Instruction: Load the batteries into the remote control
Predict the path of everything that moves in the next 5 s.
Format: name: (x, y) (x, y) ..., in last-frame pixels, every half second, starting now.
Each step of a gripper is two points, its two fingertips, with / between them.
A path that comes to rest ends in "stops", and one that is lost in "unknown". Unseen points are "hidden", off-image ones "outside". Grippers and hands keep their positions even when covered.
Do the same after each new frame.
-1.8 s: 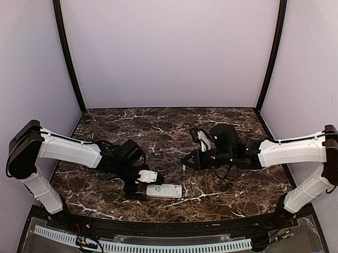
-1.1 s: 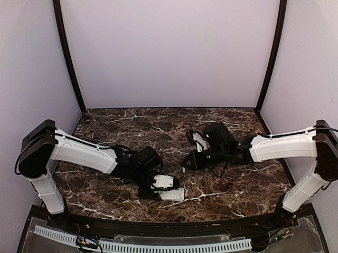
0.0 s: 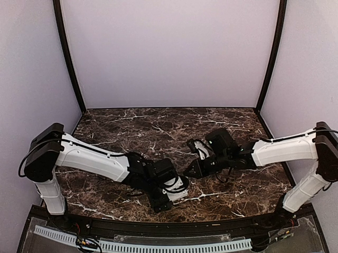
small battery: hidden hidden (183, 184) (184, 187) (186, 189) (186, 191) (186, 192) (187, 192) (187, 192) (187, 192) hidden
robot's right gripper: (185, 173)/(185, 173) (180, 176)/(181, 176) (179, 179)/(180, 179) (178, 179)/(179, 179) (179, 183)/(180, 183) (180, 184)/(180, 184) (182, 185)/(182, 184) (182, 185)/(182, 184) (182, 185)/(183, 185) (183, 186)/(184, 184) (185, 188)/(187, 186)

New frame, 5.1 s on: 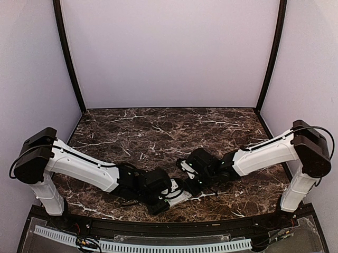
robot's left gripper: (161, 199)/(168, 210) (162, 199)/(168, 210) (161, 199)/(167, 211) (158, 201)/(164, 213) (151, 203)/(158, 216) (150, 203)/(157, 216) (141, 192)/(152, 208) (146, 197)/(158, 214) (150, 200)/(159, 216) (156, 198)/(163, 213) (158, 201)/(163, 213)
robot's right gripper: (185, 188)/(187, 187) (187, 189)/(190, 186) (195, 187)/(198, 185) (190, 187)/(195, 185) (191, 191)/(194, 189) (191, 191)/(192, 190) (188, 183)/(189, 182) stops

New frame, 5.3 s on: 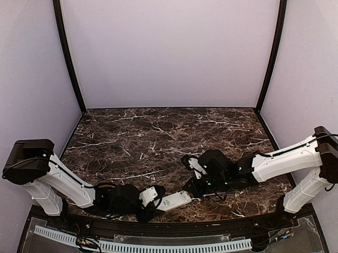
small battery: (186, 195) (185, 194) (184, 196) (185, 195) (185, 195) hidden hidden hidden hidden (115, 196) (114, 200)
robot's left gripper: (158, 201)/(164, 213) (158, 201)/(164, 213) (158, 201)/(164, 212) (159, 201)/(164, 212) (159, 201)/(164, 212) (159, 201)/(165, 212) (155, 169)/(165, 187) (80, 142)/(97, 145) (80, 147)/(100, 153) stops
robot's right gripper: (184, 187)/(185, 187) (182, 187)/(182, 186) (182, 190)/(183, 190) (183, 191)/(183, 190) (188, 192)/(188, 192) (190, 190)/(190, 190) (174, 173)/(177, 170) (118, 185)/(124, 170) (112, 195)/(115, 184) (114, 189)/(114, 189) (125, 190)/(127, 184)

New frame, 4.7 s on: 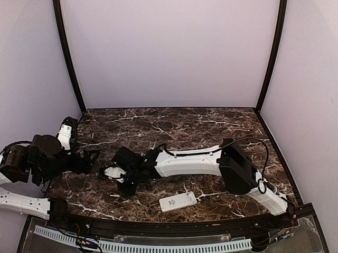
white remote control: (178, 201) (178, 201) (178, 201) (178, 201) (178, 201) (179, 201) (180, 200) (183, 201) stops
robot's left gripper: (81, 146)/(100, 152) (78, 144)/(97, 150) (76, 143)/(95, 148) (76, 141)/(94, 148) (89, 142)/(109, 154) (89, 140)/(108, 151) (92, 142)/(111, 154) (90, 141)/(109, 153) (89, 142)/(109, 154) (88, 141)/(107, 153) (86, 141)/(105, 153)
robot's right gripper: (120, 188)/(120, 188) (116, 200)/(120, 184) (111, 211)/(112, 204) (115, 206)/(115, 205) (145, 207)/(146, 206) (157, 212)/(159, 209) (160, 214)/(162, 211) (162, 206)/(166, 199) (166, 195)/(168, 188) (160, 190)/(165, 183) (153, 162)/(158, 159)

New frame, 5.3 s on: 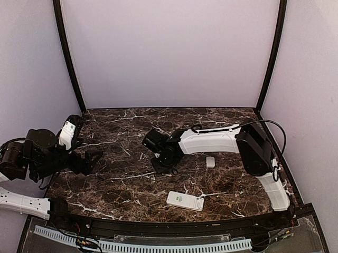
small battery: (167, 175) (169, 176) (170, 176) hidden hidden hidden hidden hidden hidden (170, 188) hidden
robot's right gripper: (159, 168)/(165, 165) (159, 170)/(161, 169) (160, 176)/(162, 175) (167, 181)/(168, 180) (162, 170)/(172, 166) (175, 178)/(186, 181) (172, 183)/(182, 187) (175, 181)/(183, 184) (173, 182)/(180, 184) (173, 179)/(176, 180) (170, 183)/(177, 183)

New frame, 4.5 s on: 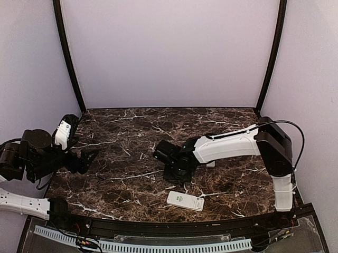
robot's left gripper: (80, 139)/(99, 151) (80, 139)/(99, 151) (80, 139)/(99, 151) (79, 139)/(98, 151) (79, 139)/(98, 151) (83, 141)/(102, 153) (85, 141)/(103, 154) (87, 141)/(106, 155) (93, 141)/(110, 157) (158, 183)/(160, 208) (171, 189)/(169, 211)
robot's right gripper: (172, 179)/(176, 179) (170, 183)/(177, 184) (166, 185)/(175, 186) (167, 185)/(171, 185) (153, 187)/(156, 187) (147, 189)/(151, 188) (149, 189)/(150, 189) (150, 189)/(151, 188) (151, 169)/(152, 169) (186, 160)/(187, 160) (204, 164)/(205, 164)

